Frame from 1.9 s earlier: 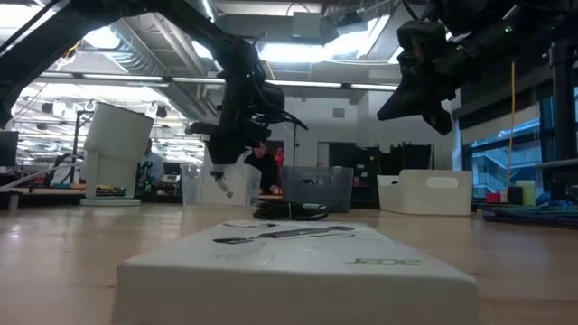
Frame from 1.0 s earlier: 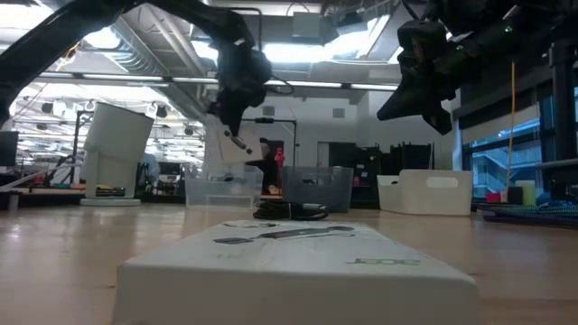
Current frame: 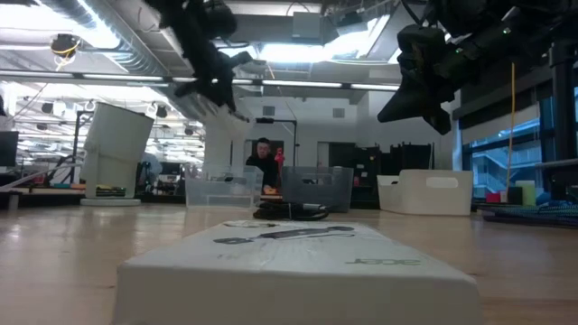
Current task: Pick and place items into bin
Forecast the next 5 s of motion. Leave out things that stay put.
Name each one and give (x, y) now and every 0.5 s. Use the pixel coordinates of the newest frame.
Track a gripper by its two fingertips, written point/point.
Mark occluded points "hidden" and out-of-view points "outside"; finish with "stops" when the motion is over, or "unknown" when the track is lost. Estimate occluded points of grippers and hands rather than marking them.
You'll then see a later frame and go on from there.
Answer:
small white product box: (231, 120) (232, 156) (233, 172) (232, 186) (218, 200) stops
robot's left gripper: (230, 114)/(232, 113) (230, 149)/(232, 147) (228, 163)/(233, 161) (226, 164)/(235, 160) (232, 155)/(243, 150) (256, 95)/(257, 94) (258, 105)/(258, 105) (207, 86)/(207, 86) (182, 62)/(182, 62) (174, 59)/(174, 59) (173, 59)/(173, 59)
robot's right gripper: (378, 120)/(378, 120) (376, 118)/(377, 119) (377, 118)/(377, 119) (377, 118)/(377, 119) (376, 117)/(376, 118) (375, 117)/(376, 117) (361, 93)/(361, 93) (325, 72)/(325, 72) (287, 111)/(291, 113) (289, 170)/(310, 173) (302, 226)/(326, 225)

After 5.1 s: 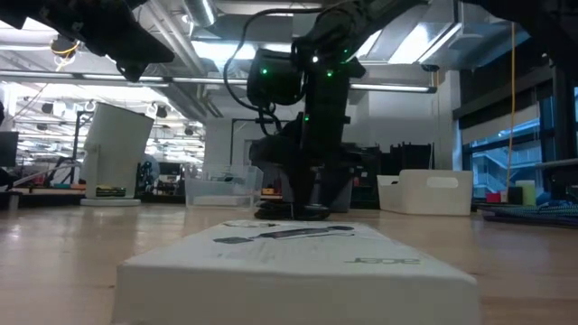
coiled black cable: (292, 211) (296, 148) (300, 84) (308, 124) (316, 164) (320, 185) (321, 194) (322, 200) stops
robot's left gripper: (173, 59)/(173, 59) (173, 59)/(173, 59) (174, 59)/(174, 59) (182, 66)/(182, 66) (184, 71)/(184, 71) (184, 72)/(184, 72) (184, 72)/(184, 72) (184, 72)/(184, 72) (184, 73)/(184, 73) (176, 62)/(176, 62) (172, 58)/(172, 58)
robot's right gripper: (306, 230)/(324, 228) (319, 210)/(322, 210) (307, 99)/(309, 100) (307, 122)/(308, 123) (319, 174)/(320, 175) (322, 178)/(326, 178) (318, 175)/(322, 175) (324, 143)/(327, 143) (332, 112)/(333, 112) (371, 74)/(371, 75) (437, 115)/(437, 115)

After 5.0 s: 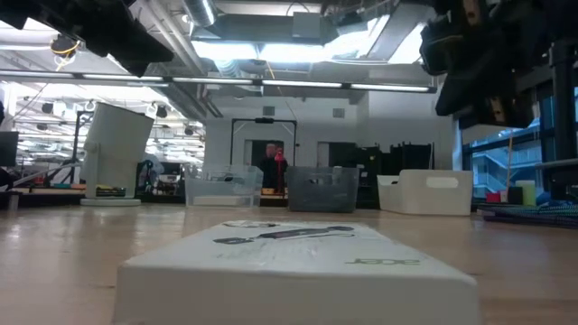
robot's left gripper: (172, 58)/(172, 58) (172, 58)/(172, 58) (174, 60)/(174, 60) (176, 62)/(176, 61) (176, 61)/(176, 61) (176, 62)/(176, 62) (176, 62)/(176, 62) (176, 63)/(176, 63) (171, 72)/(171, 72) (167, 75)/(167, 75) (168, 76)/(168, 76)
robot's right gripper: (437, 115)/(437, 115) outside outside outside outside outside outside outside outside outside outside

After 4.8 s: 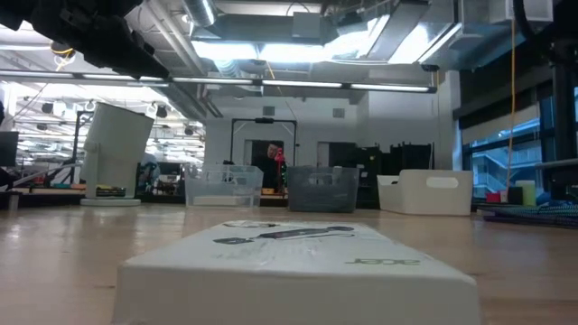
small white charger: hidden hidden hidden (431, 75) (404, 92) hidden hidden hidden hidden hidden hidden
robot's left gripper: (168, 76)/(168, 76) (168, 76)/(168, 76) (170, 77)/(170, 77) (182, 62)/(182, 62) (184, 59)/(184, 59) (186, 61)/(186, 61) (187, 64)/(187, 64) (187, 65)/(187, 65) (187, 65)/(187, 65) (187, 65)/(187, 65) (185, 59)/(185, 59)
robot's right gripper: outside outside outside (471, 86)/(494, 95) (371, 84)/(384, 87) (412, 147)/(420, 147) (414, 196)/(421, 196) (411, 201)/(420, 200) (411, 181)/(420, 180) (419, 137)/(429, 139) (428, 106)/(429, 106)

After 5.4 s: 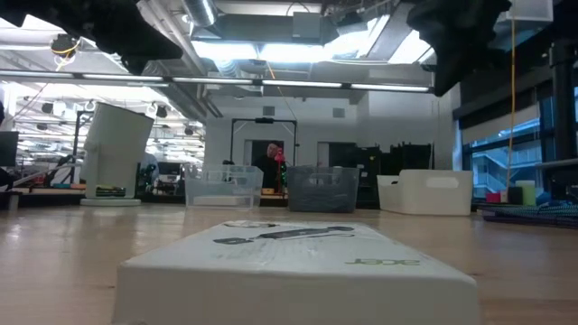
teal braided cable: (535, 210) (535, 210) (538, 211) (530, 185) (450, 110) (345, 88) (314, 149) (317, 170) (319, 189) (321, 194) (321, 194)
robot's right gripper: (437, 97)/(437, 98) (522, 179)/(527, 178) (543, 221)/(562, 217) (538, 211)/(540, 210) (418, 96)/(420, 97) (315, 84)/(316, 86) (305, 154)/(306, 155) (308, 177)/(309, 178) (309, 178)/(316, 180) (320, 138)/(322, 139) (354, 87)/(355, 87)

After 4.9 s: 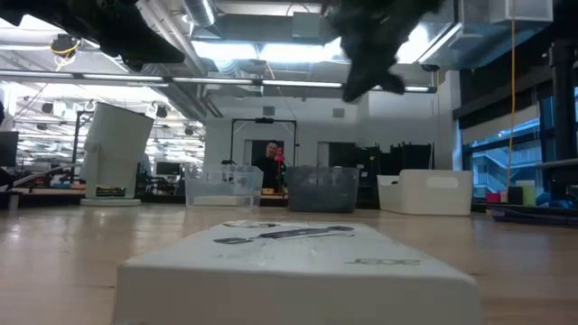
bundled black cable: hidden hidden hidden hidden hidden hidden hidden (23, 161) (152, 113) (295, 100) (317, 119)
robot's left gripper: (185, 60)/(185, 60) (187, 62)/(186, 56) (198, 53)/(200, 44) (209, 64)/(210, 52) (69, 103)/(38, 83) outside outside (10, 193)/(2, 194) (211, 105)/(213, 103) (313, 60)/(315, 58) (322, 103)/(323, 100)
robot's right gripper: (344, 102)/(344, 102) (466, 111)/(466, 112) (512, 157)/(511, 158) (484, 101)/(484, 101) (486, 96)/(485, 97) (491, 95)/(490, 95) (492, 94)/(491, 95) (492, 94)/(491, 95) (496, 93)/(495, 94) (482, 97)/(481, 97) (453, 101)/(452, 101)

